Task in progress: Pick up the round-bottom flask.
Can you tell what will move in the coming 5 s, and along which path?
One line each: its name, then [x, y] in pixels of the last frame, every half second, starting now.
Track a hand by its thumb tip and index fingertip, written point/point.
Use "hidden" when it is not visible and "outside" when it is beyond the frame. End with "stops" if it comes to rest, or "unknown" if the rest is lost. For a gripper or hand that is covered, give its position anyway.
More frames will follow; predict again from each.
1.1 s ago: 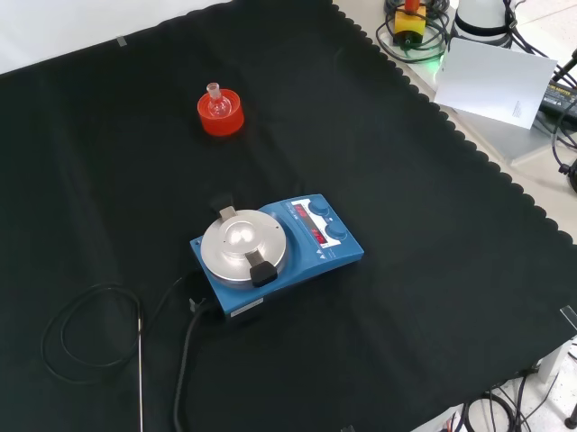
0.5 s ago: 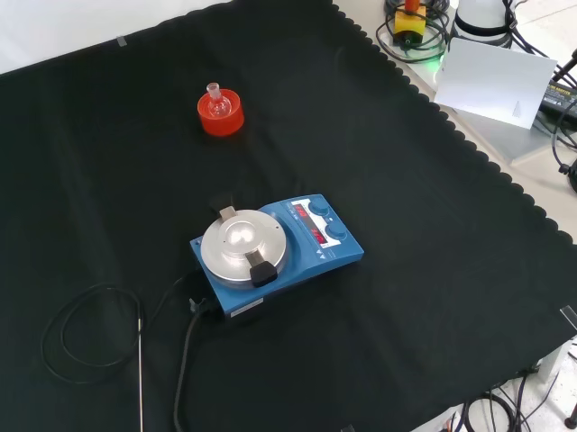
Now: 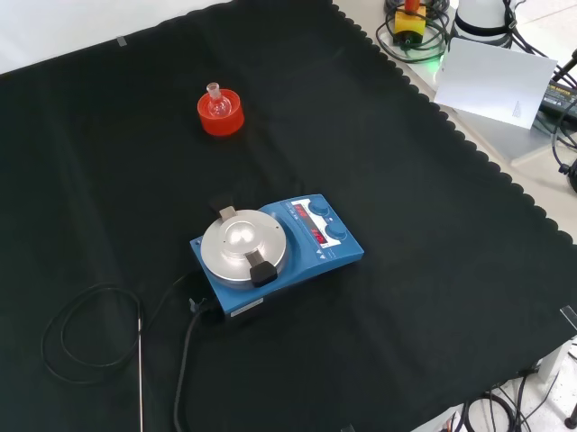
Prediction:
white and black robot hand: outside outside outside [175, 8]/[218, 16] [172, 29]/[217, 37] [166, 64]/[214, 71] [170, 75]/[218, 80] [181, 83]/[228, 87] [184, 87]/[231, 91] [182, 87]/[230, 94] [188, 88]/[228, 95]

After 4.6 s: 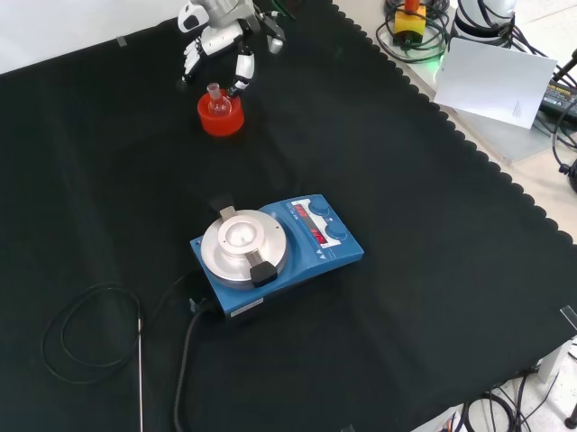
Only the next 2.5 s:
white and black robot hand: [181, 86]/[230, 95] [190, 88]/[228, 95] [198, 91]/[226, 95] [206, 92]/[228, 96] [210, 89]/[229, 94] [208, 84]/[227, 89]

